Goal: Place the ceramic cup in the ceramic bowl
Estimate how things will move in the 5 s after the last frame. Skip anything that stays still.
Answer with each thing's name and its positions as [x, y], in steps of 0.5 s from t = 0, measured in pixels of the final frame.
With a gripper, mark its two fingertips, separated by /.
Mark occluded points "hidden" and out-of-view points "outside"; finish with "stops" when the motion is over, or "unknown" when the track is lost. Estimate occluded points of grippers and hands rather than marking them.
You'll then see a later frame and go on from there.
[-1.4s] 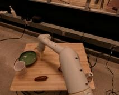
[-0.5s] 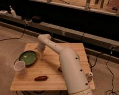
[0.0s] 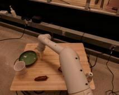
robot's right gripper: [41, 58]/[36, 51] [41, 58]/[36, 51] [41, 58]/[36, 51] [40, 56]/[34, 47] [39, 57]/[35, 47] [40, 62]/[38, 51] [39, 62]/[36, 51] [43, 64]/[38, 53] [42, 67]/[35, 56] [40, 71]/[28, 63] [37, 69]/[25, 62]

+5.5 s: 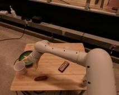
robot's right gripper: [35, 70]/[23, 63] [34, 71]/[22, 63] [32, 72]/[21, 63] [31, 73]/[20, 65] [31, 73]/[20, 65] [30, 74]/[19, 65] [29, 74]/[18, 66] [27, 73]/[20, 68] [26, 72]/[21, 69] [24, 71]/[23, 70] [25, 70]/[24, 69]

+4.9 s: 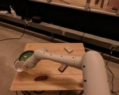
white cup: [20, 67] [20, 66] [24, 66] [27, 65] [27, 64] [28, 63] [30, 61] [31, 61] [31, 60] [32, 57] [32, 56]
robot's right gripper: [24, 70]/[24, 70] [25, 69]/[24, 69] [28, 69]/[28, 69] [31, 69]/[30, 68] [31, 68]/[30, 67] [34, 65]/[33, 65] [35, 65]/[34, 64] [35, 65]/[35, 64] [35, 63]/[34, 63] [36, 60]/[35, 59] [37, 58]/[36, 58]

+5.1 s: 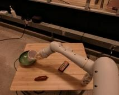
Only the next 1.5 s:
white cup: [33, 56] [31, 57] [28, 58] [27, 57]
robot's right gripper: [37, 59]/[36, 58] [36, 61]/[34, 59] [36, 62]/[29, 57] [37, 61]/[27, 54]

